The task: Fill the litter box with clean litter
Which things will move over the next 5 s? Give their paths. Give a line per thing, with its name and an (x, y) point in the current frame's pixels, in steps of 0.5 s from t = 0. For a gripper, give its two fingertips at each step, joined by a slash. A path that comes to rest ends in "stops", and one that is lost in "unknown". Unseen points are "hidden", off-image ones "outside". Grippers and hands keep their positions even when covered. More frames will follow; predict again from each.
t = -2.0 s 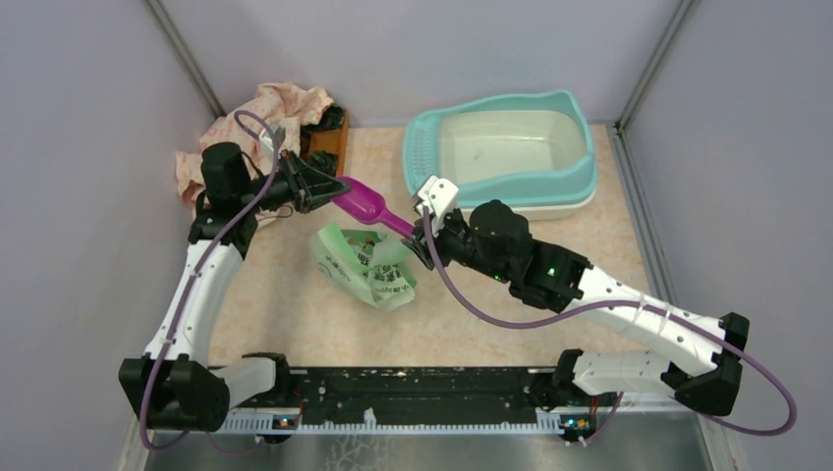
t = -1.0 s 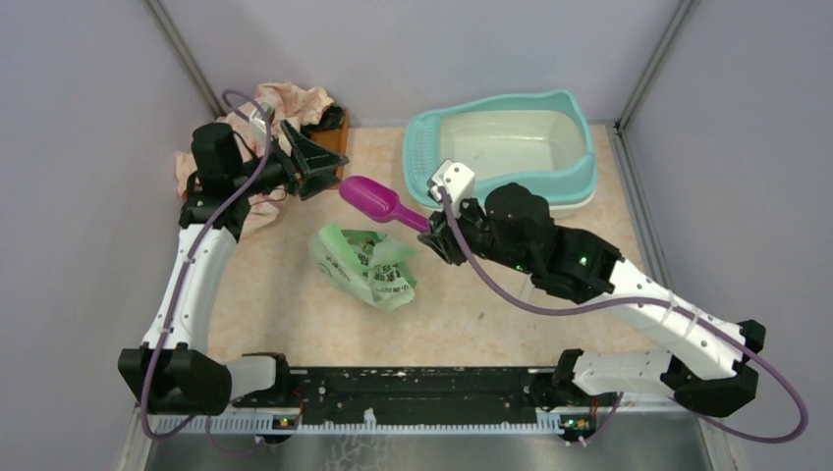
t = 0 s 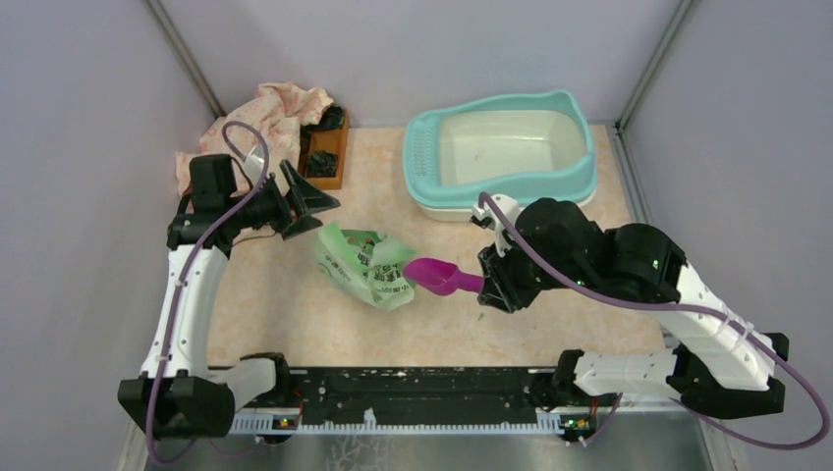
magenta plastic scoop: (444, 278) (443, 292) (441, 298) (435, 293) (434, 279) (435, 278) (437, 277) (437, 275) (435, 282) (434, 290) (432, 306)
robot's left gripper: (323, 220)/(338, 202) (300, 236)/(318, 204) (306, 268)/(323, 231) (335, 241)/(335, 241) (335, 221)/(335, 221) (327, 216)/(327, 216) (333, 209)/(335, 201) (337, 201)/(338, 193) (335, 205)/(336, 186) stops
robot's right gripper: (481, 297)/(487, 289) (482, 312)/(487, 304) (480, 314)/(486, 307) (473, 313)/(478, 306) (465, 292)/(471, 285) (465, 290)/(471, 282) (466, 294)/(473, 286) (466, 291)/(472, 283) (466, 289)/(473, 282) (464, 301)/(470, 294) (467, 317)/(473, 310)

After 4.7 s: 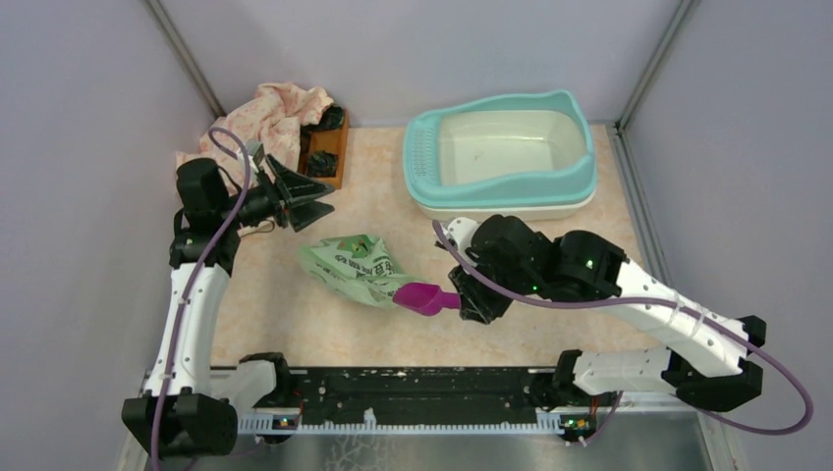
magenta plastic scoop: (431, 299) (433, 311) (426, 306) (423, 300) (409, 286) (397, 265) (394, 272) (392, 267) (393, 262) (394, 257) (396, 251)
light green litter bag: (355, 269) (357, 271) (358, 271) (360, 270) (357, 265) (351, 253) (352, 253) (353, 244) (354, 240) (356, 237) (358, 234)
robot's left gripper: (332, 205)/(333, 187) (331, 207)/(332, 184) (331, 207)/(332, 184) (330, 206)/(332, 185) (329, 204)/(330, 183) (315, 203)/(318, 182) (315, 214)/(318, 185) (274, 197)/(290, 173) (282, 210)/(298, 184) (282, 212)/(299, 188) (288, 222)/(304, 199)
robot's right gripper: (463, 312)/(469, 305) (466, 324)/(472, 316) (456, 318)/(462, 311) (455, 314)/(461, 307) (427, 299)/(433, 292) (409, 266)/(416, 259) (410, 279)/(416, 272) (406, 271)/(411, 264) (414, 247)/(421, 241) (404, 234)/(410, 227) (401, 245)/(406, 238)

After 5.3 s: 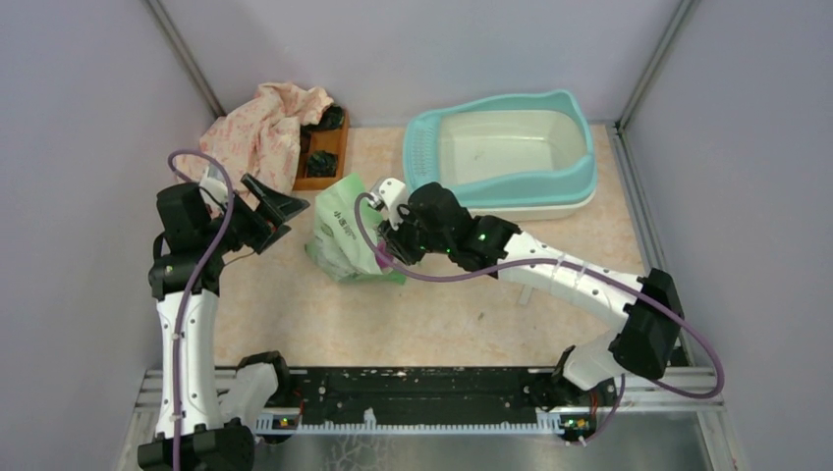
magenta plastic scoop: (384, 254) (370, 252) (371, 251) (371, 251) (371, 251) (371, 251) (369, 248) (374, 231) (393, 218) (398, 229) (397, 242)
light green litter bag: (350, 234) (332, 228) (333, 223) (333, 223) (333, 223) (333, 223) (336, 231) (333, 226) (343, 223) (360, 240) (372, 258)
robot's left gripper: (289, 225)/(306, 202) (287, 231)/(304, 206) (296, 218)/(302, 184) (310, 226)/(309, 187) (311, 213)/(307, 174) (313, 217)/(310, 179) (313, 195)/(313, 195) (310, 192)/(310, 192) (314, 182)/(314, 182) (334, 193)/(334, 193) (343, 219)/(343, 219)
robot's right gripper: (387, 248)/(392, 241) (383, 257)/(388, 250) (389, 261)/(394, 254) (389, 262)/(394, 255) (390, 262)/(395, 254) (392, 264)/(397, 257) (393, 262)/(398, 255) (396, 243)/(402, 236) (408, 235)/(415, 228) (413, 251)/(419, 243) (419, 252)/(425, 245)

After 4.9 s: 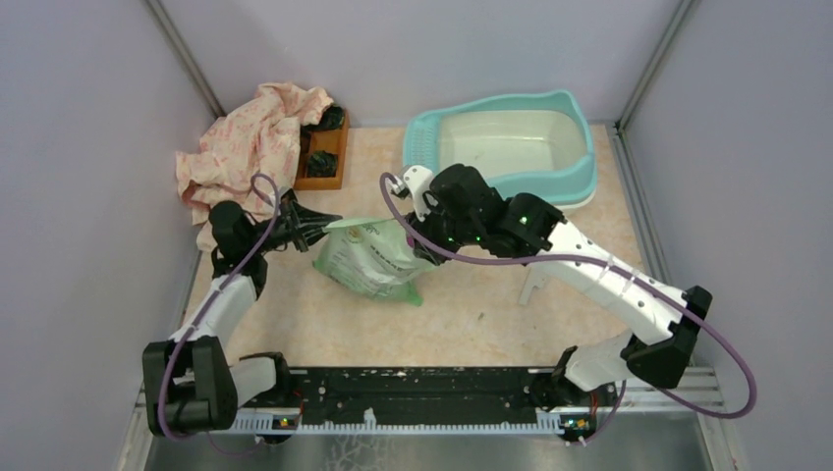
magenta plastic scoop: (397, 242) hidden hidden hidden hidden hidden hidden (381, 251) (396, 257) (409, 261) (410, 256)
light green litter bag: (372, 258) (372, 259) (365, 252) (355, 245) (346, 237) (347, 237) (353, 239) stops
robot's left gripper: (342, 217)/(342, 217) (335, 223)/(335, 223) (326, 211)/(326, 211) (328, 187)/(328, 187) (337, 192)/(337, 192) (352, 194)/(352, 194) (351, 200)/(351, 200) (334, 202)/(334, 202) (330, 201)/(330, 201) stops
robot's right gripper: (417, 250)/(423, 243) (421, 259)/(426, 252) (402, 250)/(407, 243) (401, 249)/(406, 242) (399, 257)/(404, 249) (394, 262)/(399, 256) (387, 268)/(392, 262) (391, 264)/(396, 257) (415, 270)/(421, 263) (432, 283)/(438, 276) (437, 280)/(443, 274)

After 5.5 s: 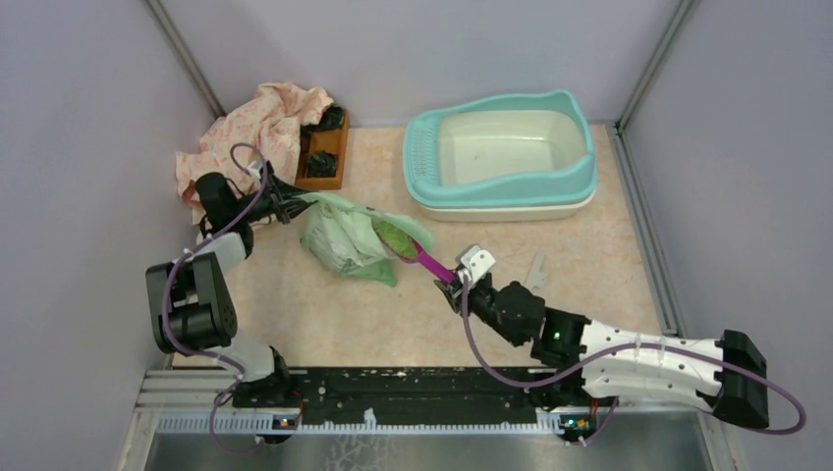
magenta plastic scoop: (411, 250) (412, 248) (413, 246) (416, 245) (403, 229) (430, 168) (462, 138) (482, 142) (494, 157) (477, 185) (452, 218)
scoopful of green litter: (396, 238) (397, 237) (399, 235) (402, 235) (387, 219) (418, 160) (451, 133) (467, 142) (467, 159) stops
robot's right gripper: (437, 277)/(444, 271) (433, 276)/(439, 271) (438, 272)/(445, 266) (440, 273)/(447, 267) (430, 259)/(437, 252) (462, 200)/(470, 195) (476, 150)/(484, 147) (494, 154)/(502, 151) (500, 164)/(508, 161) (496, 152)/(505, 150) (457, 207)/(464, 201)

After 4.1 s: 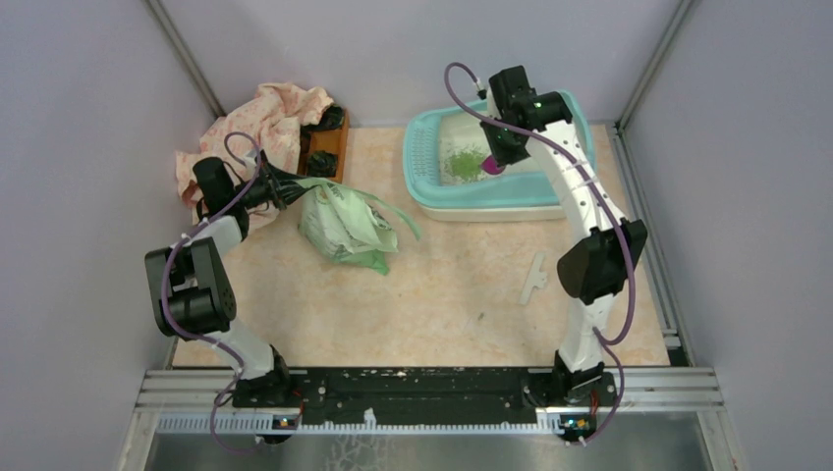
magenta plastic scoop: (496, 161) (471, 194) (445, 226) (424, 251) (421, 243) (419, 240) (416, 240) (413, 241) (413, 233) (409, 225) (383, 226)
robot's right gripper: (500, 166)/(508, 163) (495, 153)/(503, 150) (454, 236)/(460, 229) (454, 266)/(459, 260) (447, 261)/(453, 254) (445, 251)/(451, 244) (443, 253)/(450, 246) (437, 252)/(443, 245) (440, 240)/(446, 233) (429, 235)/(435, 229) (396, 233)/(402, 226)

